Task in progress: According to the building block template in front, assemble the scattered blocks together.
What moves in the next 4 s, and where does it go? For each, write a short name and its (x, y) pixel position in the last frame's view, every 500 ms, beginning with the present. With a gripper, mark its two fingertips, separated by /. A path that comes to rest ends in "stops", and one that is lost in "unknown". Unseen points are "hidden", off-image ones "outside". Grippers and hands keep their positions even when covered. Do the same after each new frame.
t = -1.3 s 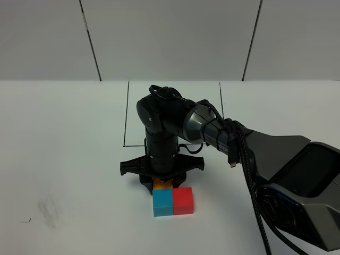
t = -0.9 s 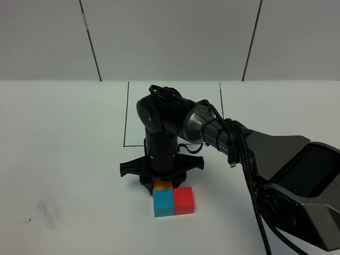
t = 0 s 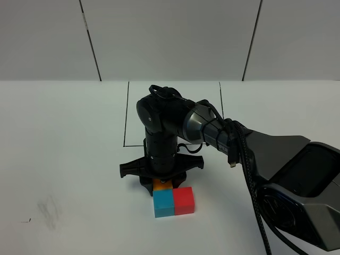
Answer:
orange block: (163, 186) (160, 187) (158, 188) stops
black robot gripper: (151, 195)/(174, 191) (142, 187)/(170, 183) (133, 179)/(166, 174) (125, 173)/(162, 167) outside outside outside outside outside

